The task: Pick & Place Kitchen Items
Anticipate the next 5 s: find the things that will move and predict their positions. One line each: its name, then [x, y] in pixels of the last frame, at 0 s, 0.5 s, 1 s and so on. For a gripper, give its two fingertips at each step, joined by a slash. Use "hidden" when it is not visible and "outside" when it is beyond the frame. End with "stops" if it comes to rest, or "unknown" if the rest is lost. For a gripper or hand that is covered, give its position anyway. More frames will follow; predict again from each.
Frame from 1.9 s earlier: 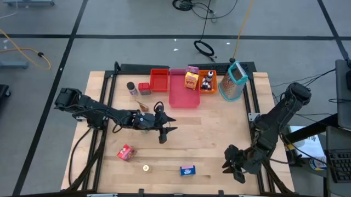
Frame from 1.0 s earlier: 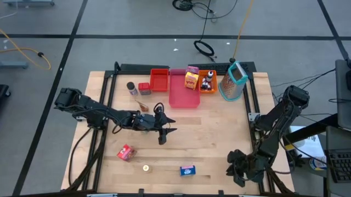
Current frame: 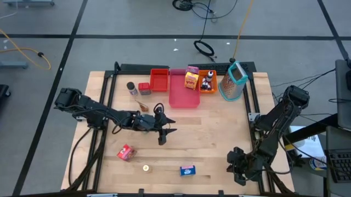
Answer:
small dark bottle: hidden hidden hidden hidden hidden hidden hidden [222, 160] [210, 136] [204, 105] [207, 86]
robot's right gripper: [228, 171]/[228, 171] [228, 170]/[228, 167] [229, 167]/[230, 162] [230, 169]/[232, 164] [232, 170]/[233, 165] [230, 169]/[231, 165] [230, 169]/[230, 167] [222, 165]/[223, 163] [203, 140]/[203, 138] [198, 104]/[199, 103] [204, 83]/[206, 82]

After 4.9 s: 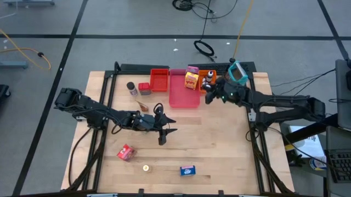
robot's left gripper: [177, 122]/[178, 129] [177, 121]/[178, 128] [177, 121]/[178, 128] [177, 121]/[178, 129] [177, 133]/[176, 140] [175, 145]/[173, 153] stops
robot's right gripper: [203, 86]/[204, 85] [204, 77]/[206, 76] [203, 78]/[205, 77] [203, 77]/[206, 75] [192, 89]/[194, 87] [188, 110]/[189, 107] [195, 150]/[194, 146] [198, 172]/[196, 168] [199, 174]/[196, 169] [197, 174]/[194, 165] [192, 177]/[189, 167]

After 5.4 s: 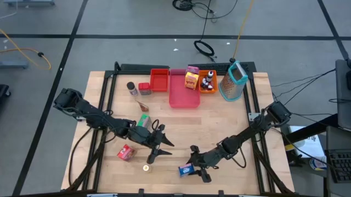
blue carton: [186, 170] [188, 161] [189, 150] [190, 128] [190, 105] [191, 89] [191, 87] [191, 85] [192, 86] [192, 88] [193, 90]
robot's right gripper: [188, 175]/[185, 167] [187, 172]/[186, 170] [190, 151]/[190, 147] [189, 122]/[190, 119] [189, 101]/[190, 98] [190, 90]/[191, 88] [190, 86]/[191, 84] [191, 85]/[192, 83] [192, 87]/[194, 83] stops

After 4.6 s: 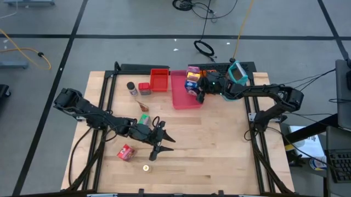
robot's left gripper: [176, 142]/[174, 150] [176, 142]/[174, 150] [176, 142]/[174, 150] [173, 131]/[175, 137] [155, 126]/[160, 130] [144, 123]/[149, 127] [142, 119]/[147, 122] [140, 119]/[145, 122] [140, 117]/[146, 121] [138, 116]/[147, 122] [139, 123]/[148, 128]
robot's right gripper: [191, 88]/[193, 84] [193, 89]/[196, 83] [192, 89]/[195, 82] [188, 105]/[189, 98] [187, 116]/[188, 108] [189, 129]/[188, 121] [190, 134]/[190, 126] stops

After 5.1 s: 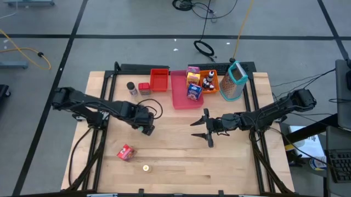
green carton: [144, 123] hidden hidden [158, 112] [166, 96] [172, 88] [176, 84] [177, 83] [178, 82] [180, 83] [181, 84]
robot's left gripper: [138, 124]/[148, 129] [140, 124]/[145, 127] [142, 127]/[145, 129] [154, 112]/[156, 116] [162, 94]/[164, 97] [168, 85]/[170, 88] [171, 85]/[172, 88] [172, 79]/[173, 82] [173, 82]/[174, 85] [172, 78]/[174, 84] [171, 77]/[174, 85]

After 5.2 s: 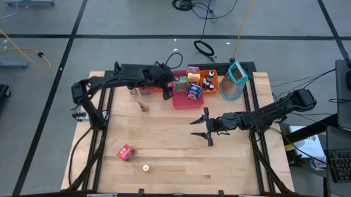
red and pink carton: [127, 153] [127, 153] [127, 153] [127, 153] [127, 153] [128, 153] [129, 151] [130, 149] [131, 147] [143, 138] [159, 127]
robot's left gripper: [170, 79]/[173, 87] [155, 98]/[159, 106] [140, 121]/[146, 129] [130, 138]/[137, 144] [123, 150]/[131, 155] [119, 150]/[128, 155] [119, 151]/[127, 156] [121, 153]/[127, 158] [125, 151]/[128, 154] [136, 140]/[138, 143] [154, 122]/[156, 125]

